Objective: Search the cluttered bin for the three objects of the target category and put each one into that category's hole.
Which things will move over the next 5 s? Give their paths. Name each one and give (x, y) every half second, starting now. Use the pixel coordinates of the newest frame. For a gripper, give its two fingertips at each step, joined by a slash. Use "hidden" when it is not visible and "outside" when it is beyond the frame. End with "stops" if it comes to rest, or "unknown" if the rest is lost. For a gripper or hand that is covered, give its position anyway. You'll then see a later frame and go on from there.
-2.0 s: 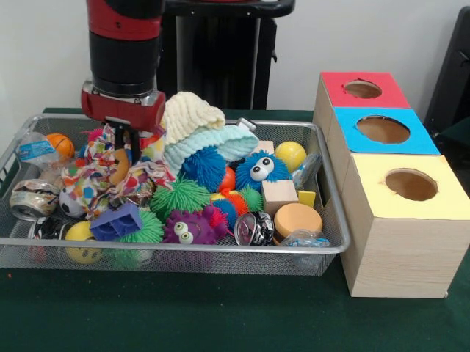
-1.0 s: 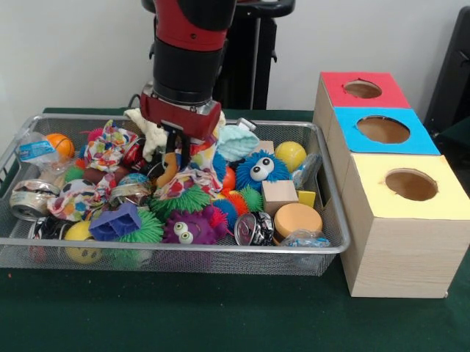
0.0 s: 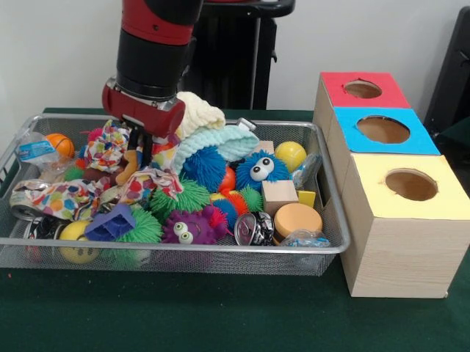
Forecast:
tan plush toy: (128, 168) (123, 166) (112, 166) (111, 166) (111, 166) (161, 164) (192, 169) (157, 173) (98, 179) (95, 179) (95, 179)
large polka-dot cloth: (154, 172) (148, 171) (137, 170) (137, 170) (137, 170) (188, 167) (219, 172) (183, 177) (126, 182) stops
crumpled polka-dot cloth: (63, 199) (62, 199) (60, 199) (60, 199) (60, 199) (64, 198) (66, 197) (61, 199) (42, 206) (39, 207) (38, 208)
blue plastic building block: (111, 223) (111, 223) (111, 223) (111, 223) (111, 223) (111, 223) (111, 223) (110, 222) (105, 219) (102, 217) (102, 216)
gripper: (131, 167)/(131, 167) (121, 166)/(121, 166) (113, 165)/(113, 165) (113, 165)/(113, 165) (112, 164)/(112, 164) (155, 161)/(155, 161) (197, 169)/(197, 169) (151, 173)/(151, 173) (92, 179)/(92, 179) (95, 179)/(95, 179) (97, 180)/(97, 180)

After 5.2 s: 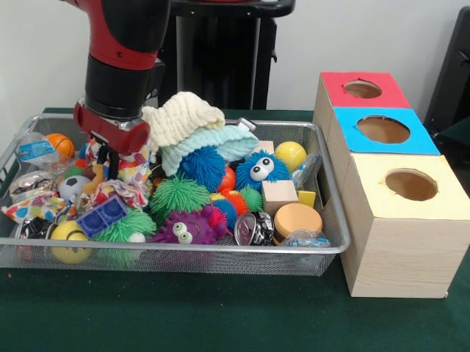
tan plush toy: (95, 179) (112, 162) (132, 133) (134, 141) (134, 159) (134, 160) (118, 162) (103, 164) (106, 166) (95, 164) (97, 164)
large polka-dot cloth: (125, 180) (141, 160) (161, 129) (163, 136) (162, 155) (163, 157) (146, 159) (131, 161) (134, 162) (125, 160) (129, 159)
gripper: (98, 180)/(98, 180) (121, 158)/(121, 158) (136, 127)/(136, 127) (136, 144)/(136, 144) (138, 160)/(138, 160) (138, 161)/(138, 161) (116, 161)/(116, 161) (107, 164)/(107, 164) (107, 165)/(107, 165) (97, 163)/(97, 163) (98, 164)/(96, 163)

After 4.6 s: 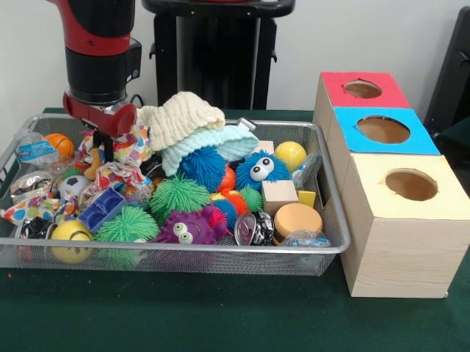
tan plush toy: (95, 164) (97, 164) (98, 164) (98, 162) (100, 161) (103, 164) (105, 164) (108, 164) stops
large polka-dot cloth: (124, 160) (130, 159) (131, 159) (129, 152) (132, 147) (139, 153) (144, 157) (155, 170) (164, 177) stops
gripper: (97, 163)/(97, 163) (99, 165)/(95, 162) (106, 168)/(86, 158) (106, 168)/(86, 158) (101, 137)/(80, 128) (76, 98)/(52, 88) (53, 97)/(30, 87) (31, 133)/(8, 122) (60, 174)/(38, 164) (74, 182)/(51, 172) (66, 178)/(43, 168)

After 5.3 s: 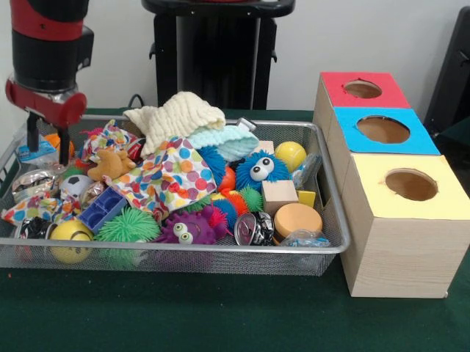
gripper: (49, 156)/(27, 146) (41, 127)/(18, 117) (35, 126)/(12, 115) (30, 125)/(7, 115) (19, 123)/outside (36, 130)/(13, 120) (87, 143)/(61, 134) (111, 146)/(85, 138) (115, 147)/(91, 140) (96, 147)/(74, 140) (86, 148)/(65, 140)

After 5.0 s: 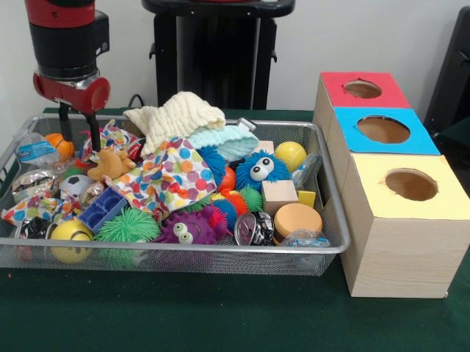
gripper: (86, 148)/(65, 140) (91, 149)/(69, 141) (130, 151)/(105, 145) (148, 154)/(123, 148) (93, 146)/(71, 138) (65, 139)/(45, 131) (78, 143)/(57, 135) (108, 149)/(85, 142) (121, 151)/(97, 144) stops

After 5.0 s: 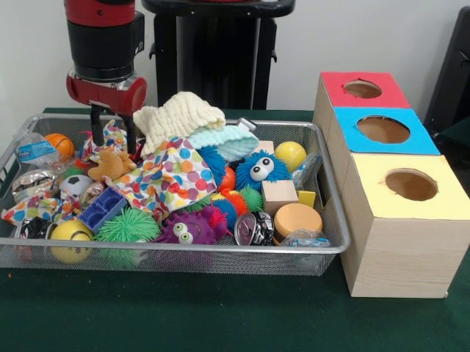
tan plush toy: (111, 165) (111, 165) (111, 165) (110, 166) (109, 165) (110, 164) (108, 165) (106, 165) stops
gripper: (121, 152)/(97, 145) (129, 158)/(106, 151) (126, 159)/(103, 152) (110, 156)/(89, 149) (111, 158)/(90, 151) (113, 159)/(92, 152) (108, 159)/(88, 152) (107, 158)/(89, 152) (96, 157)/(96, 157) stops

